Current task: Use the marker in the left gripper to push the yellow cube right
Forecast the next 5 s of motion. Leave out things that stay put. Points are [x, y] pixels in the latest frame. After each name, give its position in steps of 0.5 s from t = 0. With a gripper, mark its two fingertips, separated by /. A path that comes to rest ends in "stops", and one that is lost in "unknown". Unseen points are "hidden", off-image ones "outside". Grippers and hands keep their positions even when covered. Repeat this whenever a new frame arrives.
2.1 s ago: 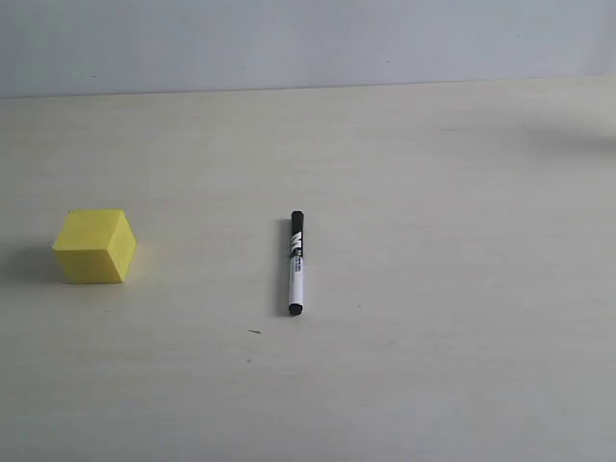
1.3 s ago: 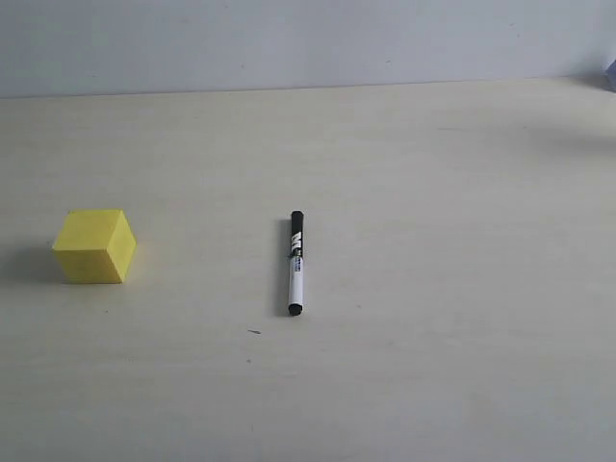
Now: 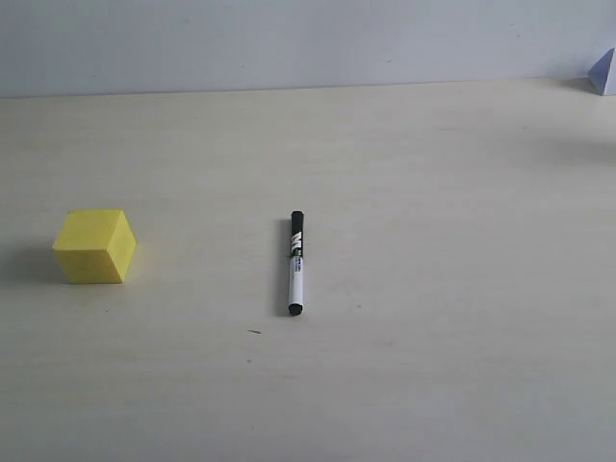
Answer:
robot's left gripper: outside outside outside [46, 193]/[92, 187] [255, 162]/[292, 156] [272, 213]/[317, 215] [273, 224]/[314, 234] [282, 210]/[324, 217] [270, 229]/[326, 233] [270, 256]/[326, 258] [273, 275]/[318, 276]

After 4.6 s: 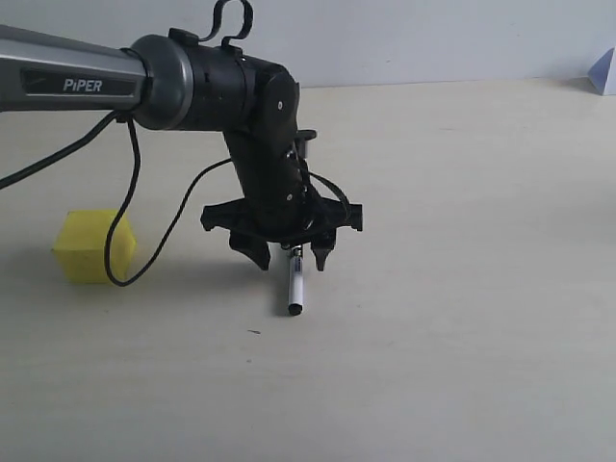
black and white marker: [296, 263] [296, 263] [296, 263] [264, 217] [224, 159] [184, 102] [82, 144] [0, 186] [0, 223] [0, 236] [0, 222]
robot's left gripper: [269, 263]/[324, 265] [276, 276]/[314, 276] [277, 278]/[314, 278] [281, 280]/[310, 280] [308, 198]/[322, 206] [155, 104]/[162, 119] outside outside outside outside outside

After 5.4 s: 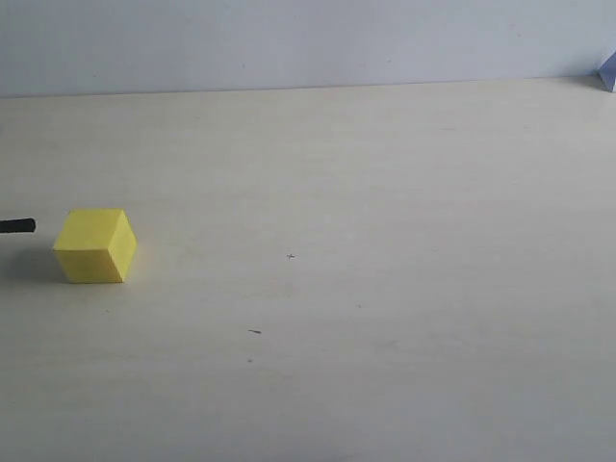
black and white marker: [0, 229] [2, 224] [29, 232] [56, 240] [77, 242] [94, 241] [111, 239] [122, 235] [125, 233] [117, 236] [157, 240]
yellow cube: [95, 246] [95, 246] [125, 249] [154, 252] [174, 252] [189, 251] [204, 250] [215, 250] [226, 250] [239, 252] [251, 252]
robot's left gripper: outside outside [12, 221]/[3, 234] [42, 236]/[30, 249] [37, 244]/[28, 256] [34, 264]/[27, 277] [92, 241]/[85, 255] [80, 237]/[74, 251] [124, 230]/[118, 244] [100, 231]/[93, 245] [109, 240]/[102, 254]

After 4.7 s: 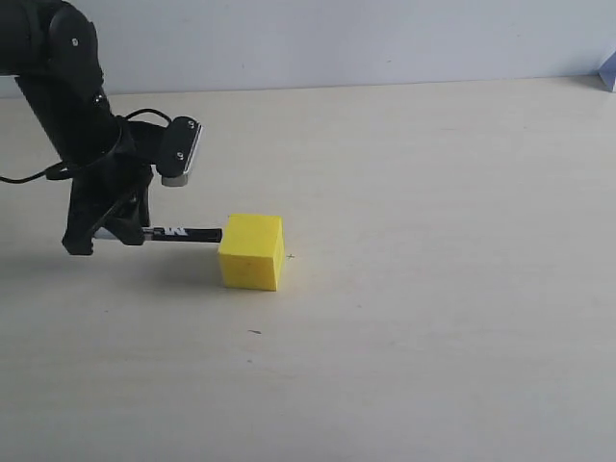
black and white marker: [159, 234] [156, 244] [170, 244] [196, 229] [177, 228] [163, 230] [175, 232] [223, 233] [237, 231] [235, 238] [263, 255]
yellow cube: [251, 252] [251, 252] [286, 252] [293, 250] [296, 249] [296, 249] [296, 249] [325, 252] [345, 254] [358, 257] [381, 259]
robot's left gripper: [141, 230]/[134, 244] [141, 240]/[134, 254] [148, 242]/[143, 257] [186, 229]/[183, 244] [146, 231]/[142, 245] [137, 231]/[133, 244] [169, 227]/[165, 241] [194, 228]/[189, 242] [191, 224]/[186, 237] [263, 241]/[257, 255] [237, 254]/[234, 269]

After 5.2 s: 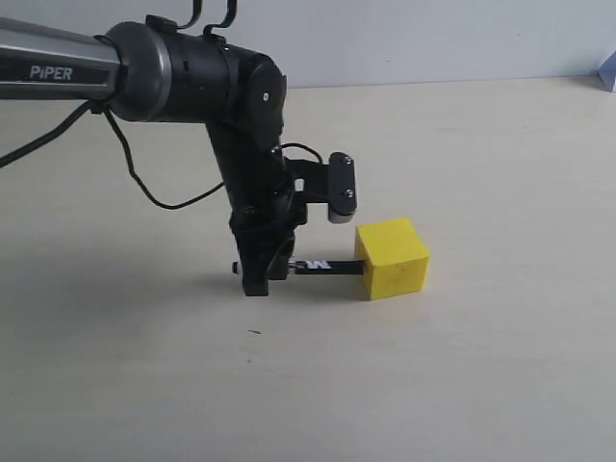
black and white marker: [300, 268] [313, 257] [305, 239] [320, 233] [355, 241] [351, 245] [380, 246] [411, 249] [396, 247] [379, 233] [362, 218]
yellow cube: [392, 258] [408, 256] [429, 253] [440, 251] [456, 253] [470, 254] [491, 256] [515, 258] stops
robot's left gripper: [278, 263]/[275, 278] [273, 264]/[273, 278] [317, 245]/[318, 260] [290, 227]/[290, 241] [356, 227]/[355, 241] [327, 243]/[326, 257] [356, 243]/[355, 258] [376, 241]/[376, 256] [387, 251]/[387, 266] [374, 238]/[374, 253] [381, 258]/[381, 273]

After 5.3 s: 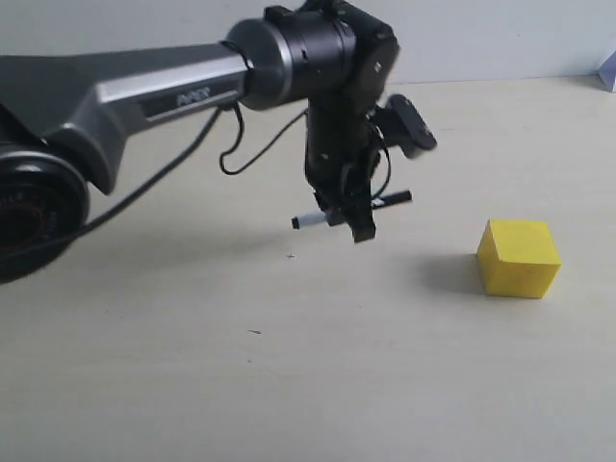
black and white marker: [352, 210] [331, 231] [310, 252] [281, 234] [284, 256] [285, 260] [287, 263] [288, 267] [294, 267] [300, 268] [303, 269]
robot's left gripper: [332, 207]/[338, 221] [295, 234]/[311, 236] [301, 271]/[319, 268] [277, 251]/[294, 248] [280, 273]/[297, 270] [285, 276]/[302, 273] [282, 280]/[299, 277] [284, 285]/[301, 281] [276, 290]/[310, 283] [279, 283]/[314, 276] [271, 249]/[307, 243]

